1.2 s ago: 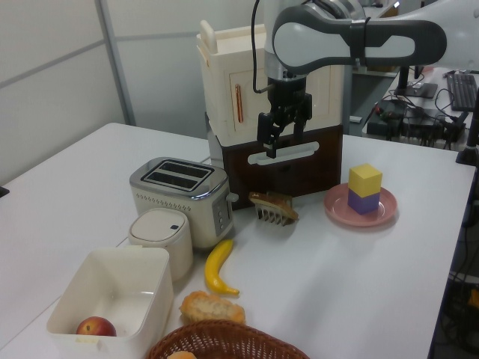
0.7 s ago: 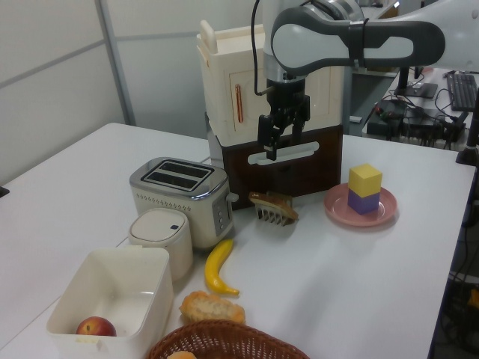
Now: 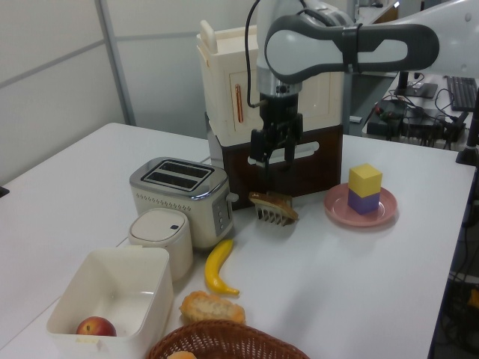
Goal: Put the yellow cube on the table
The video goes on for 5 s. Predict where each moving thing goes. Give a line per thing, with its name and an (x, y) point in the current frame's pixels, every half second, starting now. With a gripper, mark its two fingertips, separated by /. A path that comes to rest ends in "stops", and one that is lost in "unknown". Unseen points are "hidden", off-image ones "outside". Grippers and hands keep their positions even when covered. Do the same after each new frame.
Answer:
yellow cube: (365, 180) (365, 180) (365, 180) (365, 180) (365, 180) (365, 180) (365, 180) (365, 180) (362, 179) (323, 186) (306, 210)
gripper: (288, 162)/(264, 176) (278, 177)/(252, 190) (291, 169)/(257, 178) (358, 126)/(325, 136) (390, 136)/(359, 145) (383, 147)/(356, 158) (375, 163)/(351, 175) (373, 169)/(349, 181) (368, 174)/(354, 182) (331, 173)/(317, 183) (302, 194)/(289, 205)

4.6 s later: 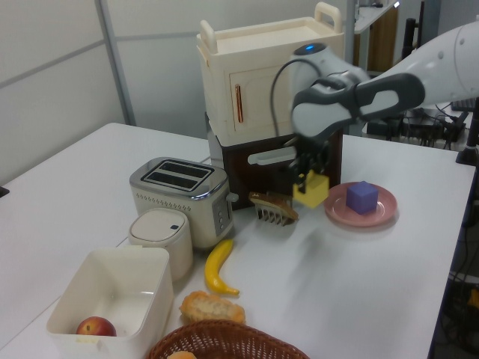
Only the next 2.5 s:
yellow cube: (311, 189) (305, 217) (309, 228) (316, 225) stops
gripper: (319, 180)/(305, 190) (303, 195)/(290, 206) (309, 188)/(286, 206) (302, 170)/(279, 187) (287, 151)/(262, 170) (296, 142)/(269, 158)

